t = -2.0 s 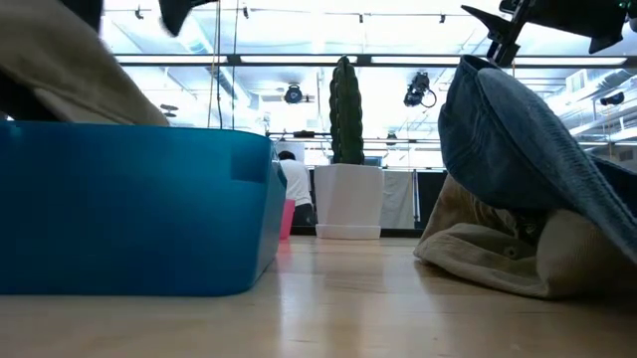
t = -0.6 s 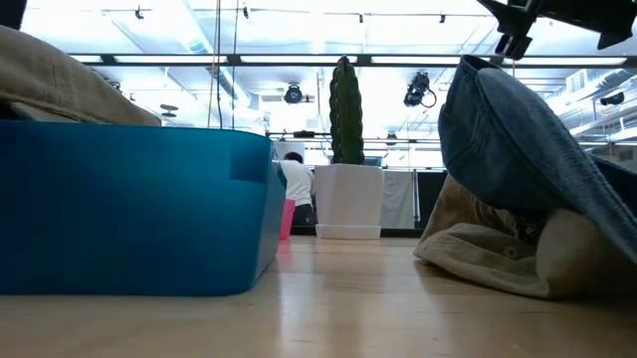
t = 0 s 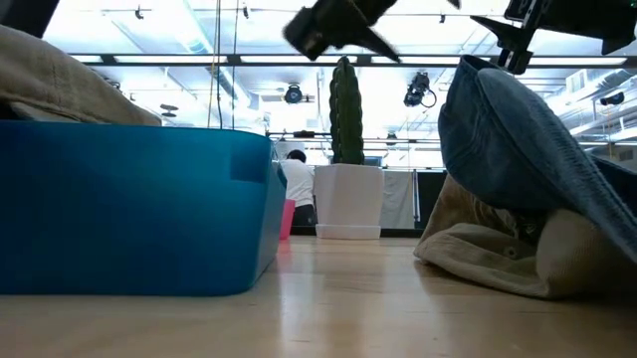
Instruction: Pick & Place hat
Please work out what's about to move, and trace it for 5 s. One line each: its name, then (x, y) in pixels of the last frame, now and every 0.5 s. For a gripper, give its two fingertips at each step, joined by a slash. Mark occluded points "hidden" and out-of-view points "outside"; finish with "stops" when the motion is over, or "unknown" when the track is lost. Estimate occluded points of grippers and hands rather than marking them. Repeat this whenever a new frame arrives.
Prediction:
blue denim cap: (538, 154) (538, 154) (538, 154) (538, 152) (540, 148) (541, 145) (542, 147) (548, 162) (559, 178) (490, 72) (471, 14)
robot's left gripper: (399, 56)/(455, 1) (434, 99)/(499, 45) (441, 116)/(514, 62) (439, 112)/(507, 63) (393, 73)/(462, 27) (439, 104)/(514, 51) (427, 130)/(506, 82) (443, 145)/(501, 111) (501, 91)/(503, 89) outside outside
robot's right gripper: outside/(474, 15) outside/(473, 17) outside/(475, 17) outside/(475, 22) outside/(474, 22) outside/(473, 25) outside/(473, 27) outside/(473, 27) outside/(473, 29) stops

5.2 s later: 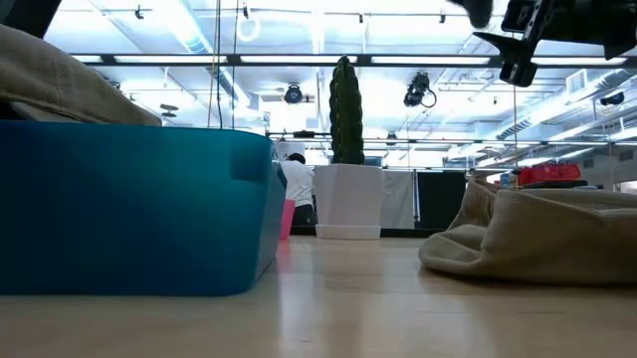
robot's right gripper: outside/(477, 32) outside outside outside outside outside outside outside outside outside outside

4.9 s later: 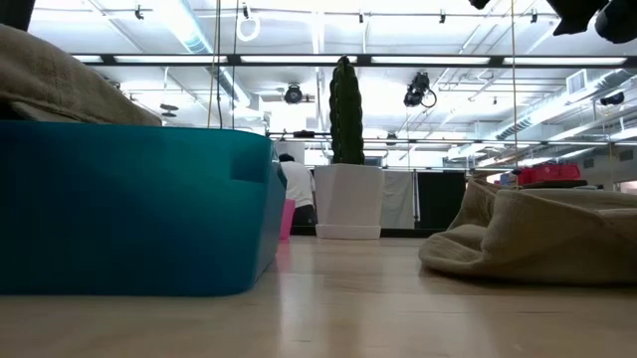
blue denim cap: hidden hidden hidden hidden hidden (328, 2) (266, 23) (239, 66) (227, 111) (226, 137) (225, 149)
robot's left gripper: outside outside outside outside outside outside outside (260, 3)/(261, 1) (246, 69)/(247, 68) (248, 104)/(248, 103) (240, 127)/(240, 126)

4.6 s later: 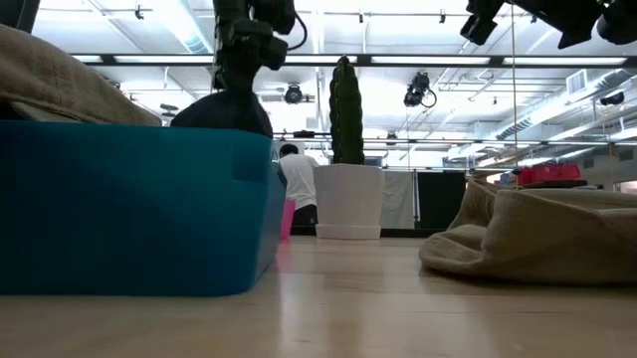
blue denim cap: (226, 142) (224, 150) (230, 161) (236, 162) (234, 146) (230, 141) (219, 163) hidden hidden hidden hidden
robot's left gripper: (244, 110)/(245, 109) (250, 123)/(251, 122) (255, 128)/(256, 127) (278, 133)/(279, 132) (271, 117)/(272, 116) (266, 106)/(268, 105) (259, 131)/(261, 131) (238, 159)/(239, 159) (218, 177)/(219, 178) (210, 178)/(221, 180) (180, 173)/(208, 179)

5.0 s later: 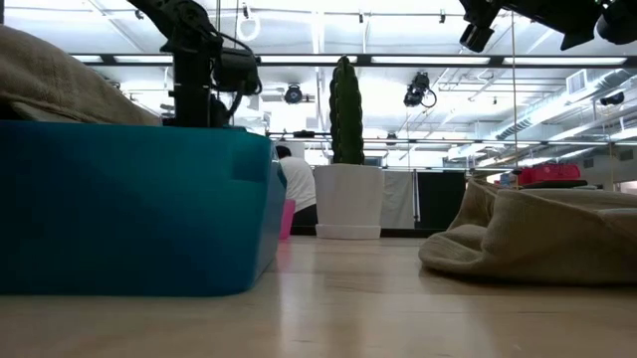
brown corduroy cap: (538, 235) (538, 235) (538, 235) (538, 235) (538, 235) (538, 235) (538, 235) (538, 235) (537, 235) (537, 236) (536, 205)
robot's left gripper: (180, 173)/(208, 179) (173, 143)/(201, 147) (162, 148)/(189, 154) (154, 148)/(178, 158) (201, 100)/(227, 95) (279, 17)/outside outside outside outside outside outside
robot's right gripper: outside outside outside outside outside (540, 20)/(539, 62) (571, 90)/(576, 131) (617, 143)/(613, 174) (627, 177)/(616, 202) (626, 214)/(619, 224) (635, 198)/(635, 198)

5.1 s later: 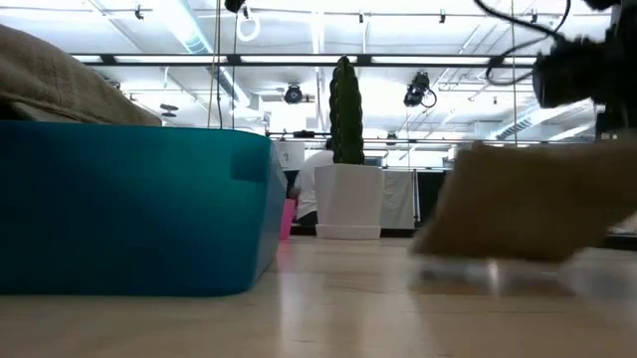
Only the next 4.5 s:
brown corduroy cap: (535, 197) (434, 1) hidden hidden hidden hidden hidden hidden hidden hidden
robot's right gripper: (635, 175)/(634, 176) outside outside outside outside outside outside outside outside outside

